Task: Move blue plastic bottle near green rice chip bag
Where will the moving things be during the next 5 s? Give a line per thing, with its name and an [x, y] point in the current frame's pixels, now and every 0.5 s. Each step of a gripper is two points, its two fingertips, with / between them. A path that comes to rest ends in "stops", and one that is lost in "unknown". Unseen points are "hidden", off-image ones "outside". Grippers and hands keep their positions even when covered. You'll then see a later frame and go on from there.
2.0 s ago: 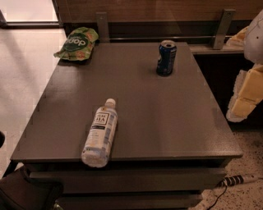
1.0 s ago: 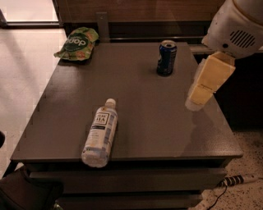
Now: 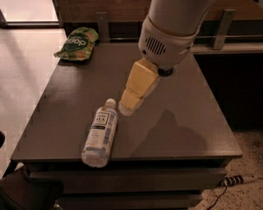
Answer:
robot gripper: [125, 112]/[160, 59] [121, 107]/[171, 65] [117, 100]/[175, 74] [103, 101]/[171, 87] [91, 104]/[164, 98] [80, 109]/[156, 109] [77, 119]/[151, 128] [80, 124]/[144, 136] [85, 126]/[131, 132] [90, 127]/[123, 131] [92, 127]/[120, 131]

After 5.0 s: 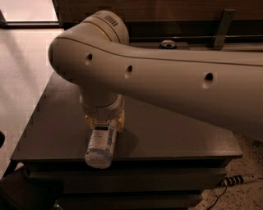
clear plastic bottle with white and blue label: [103, 135] [108, 123] [120, 99] [128, 64] [122, 39] [114, 24] [107, 22] [99, 25] [95, 31] [94, 38] [92, 44]
robot gripper: [92, 127]/[120, 131] [96, 117]/[123, 120] [106, 93]/[134, 95] [115, 58]/[142, 62] [110, 30]/[135, 39] [103, 13]/[127, 26] [97, 10]/[119, 25] [91, 13]/[112, 26] [88, 19]/[107, 31] [88, 27]/[106, 38] [87, 34]/[104, 44]

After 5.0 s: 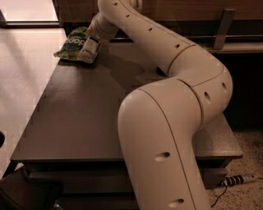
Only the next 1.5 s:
clear plastic bottle with white and blue label: [92, 44] [92, 45] [92, 46] [100, 51]
robot gripper: [87, 34]/[104, 44] [87, 35]/[104, 46] [87, 36]/[105, 47] [78, 30]/[112, 53]

